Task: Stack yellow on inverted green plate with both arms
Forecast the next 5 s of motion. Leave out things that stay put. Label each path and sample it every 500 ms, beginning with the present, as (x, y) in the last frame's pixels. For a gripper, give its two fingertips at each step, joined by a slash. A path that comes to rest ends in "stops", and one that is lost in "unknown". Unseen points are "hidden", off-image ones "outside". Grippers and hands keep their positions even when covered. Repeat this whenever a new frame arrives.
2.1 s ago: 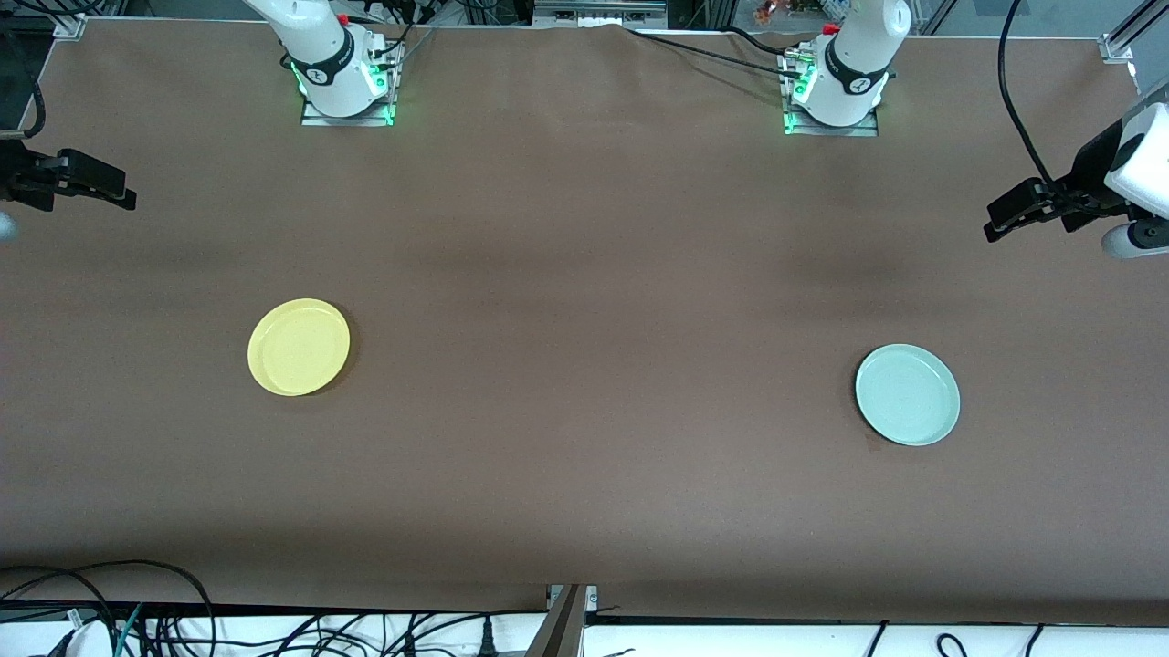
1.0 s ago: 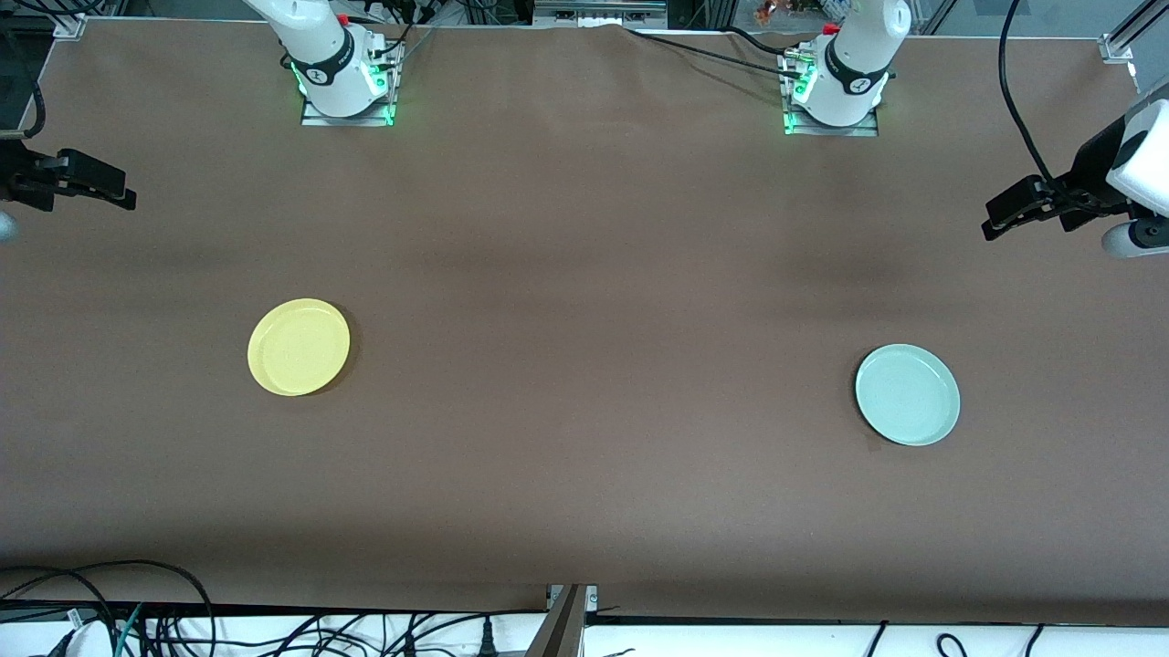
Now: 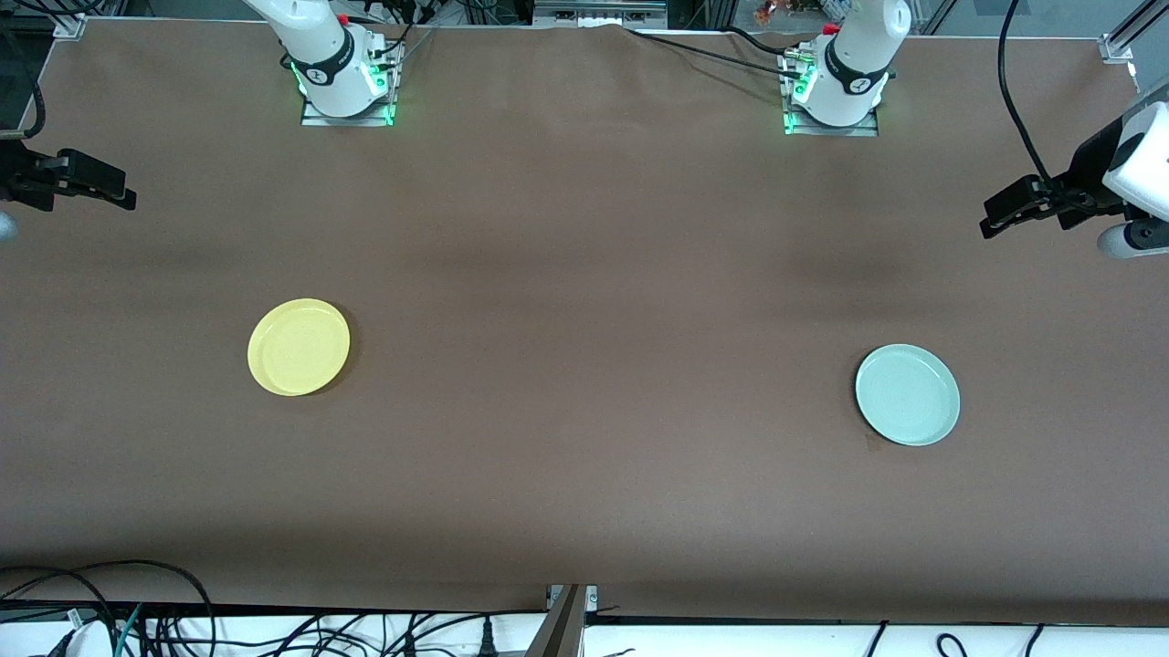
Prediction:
robot's left gripper: (986, 230)/(1058, 222) (985, 232)/(1057, 223) (984, 231)/(1056, 223) (984, 231)/(1056, 223) (984, 231)/(1056, 223) (983, 231)/(1055, 223) (983, 231)/(1055, 223) (980, 238)/(1052, 229) (952, 294)/(1016, 286) (959, 364)/(1018, 356) (961, 393)/(1012, 387)

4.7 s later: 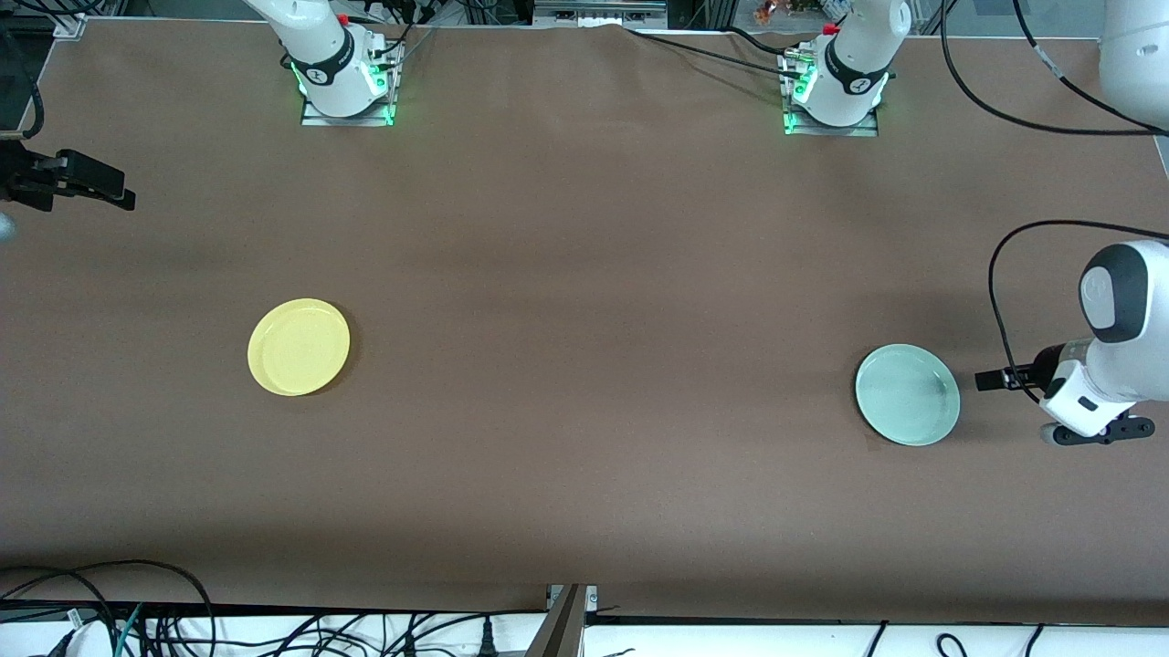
pale green plate: (908, 394) (908, 394) (908, 394) (908, 394) (911, 391) (903, 386) (893, 381) (862, 368) (769, 328) (702, 308) (686, 303)
robot's left gripper: (979, 383)/(1034, 377) (954, 398)/(1002, 392) (943, 392)/(988, 386) (934, 388)/(964, 386) (953, 390)/(956, 390) (966, 390)/(967, 390) (980, 390)/(982, 390) (935, 361)/(937, 361) (794, 309)/(796, 309) (712, 286)/(713, 285) (689, 279)/(690, 278)
robot's right gripper: (53, 203)/(129, 203) (59, 212)/(132, 213) (64, 227)/(134, 231) (96, 272)/(160, 276) (122, 302)/(181, 307) (189, 324)/(238, 329) (208, 323)/(250, 331) (218, 333)/(258, 338) (224, 334)/(263, 338) (242, 336)/(267, 337) (256, 338)/(257, 338)

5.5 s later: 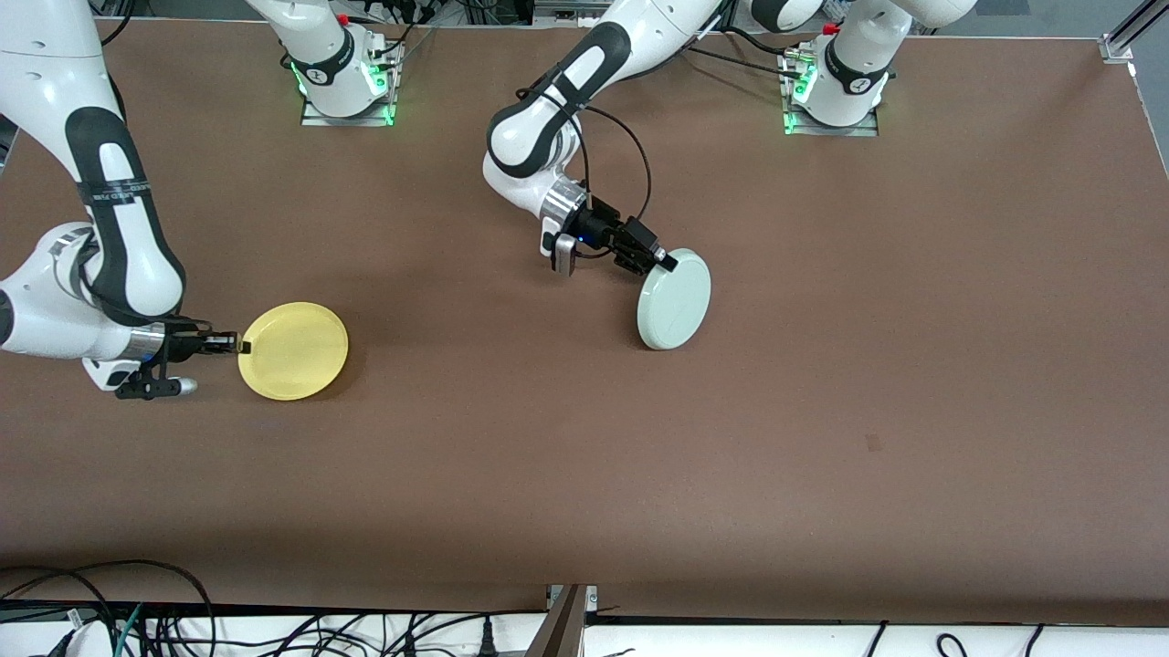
yellow plate: (292, 350) (283, 349) (287, 345) (317, 341) (391, 339) (495, 336) (586, 314) (621, 295) (628, 286) stops
pale green plate: (674, 299) (644, 289) (636, 297) stops
robot's left gripper: (671, 276)/(676, 266) (626, 263)/(643, 243) (578, 257)/(604, 239) (545, 248)/(582, 235) (580, 276)/(637, 272) (678, 287)/(748, 287) (854, 250)/(938, 253) (932, 180)/(1021, 179) (931, 200)/(1012, 200) (954, 207)/(1029, 206) (980, 218)/(1055, 217)
robot's right gripper: (244, 348)/(245, 348) (232, 350)/(233, 350) (232, 351)/(233, 351) (252, 344)/(253, 344) (336, 345)/(336, 345) (444, 342)/(445, 342) (542, 316)/(543, 316) (575, 291)/(576, 291) stops

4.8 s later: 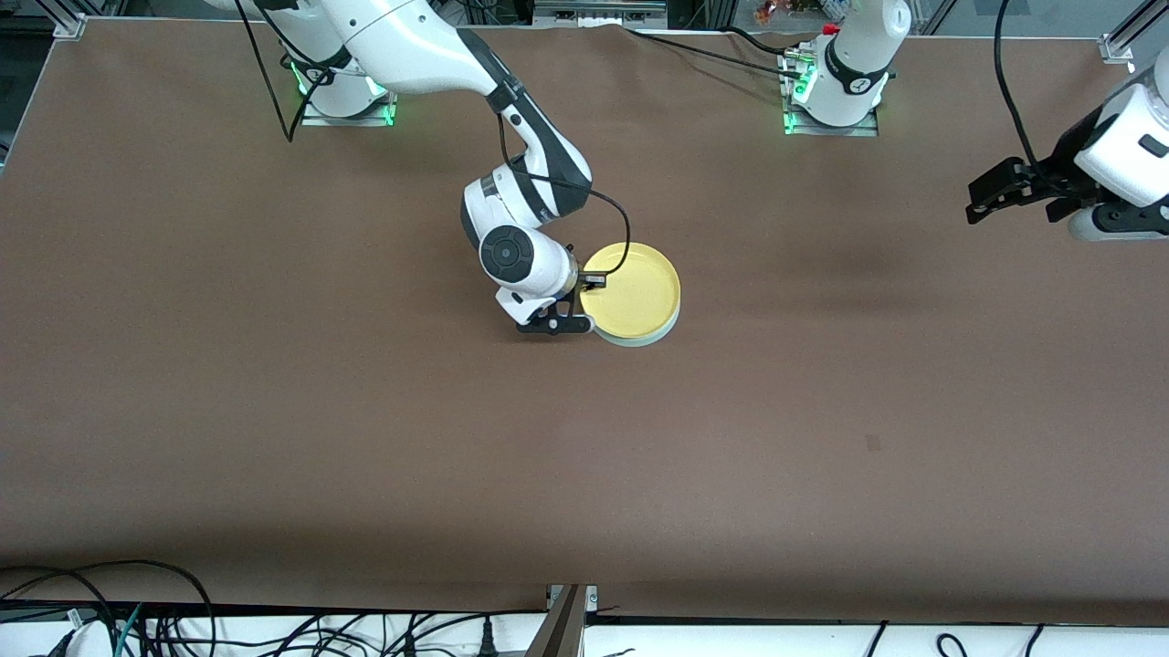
robot's left gripper: (970, 216)/(1045, 214) (994, 218)/(1069, 217) (999, 206)/(1072, 202) (991, 207)/(1064, 204) (990, 209)/(1062, 206) (989, 209)/(1061, 206) (987, 209)/(1059, 206) (986, 208)/(1058, 206) (979, 208)/(1052, 207) (969, 206)/(1042, 207) (958, 204)/(1031, 206)
robot's right gripper: (581, 288)/(582, 288) (584, 287)/(585, 287) (584, 287)/(585, 287) (585, 290)/(586, 290) (581, 289)/(593, 289) (532, 301)/(578, 301) (396, 314)/(451, 308) (283, 300)/(341, 291) (219, 292)/(282, 278) (102, 236)/(175, 224) (62, 187)/(139, 177)

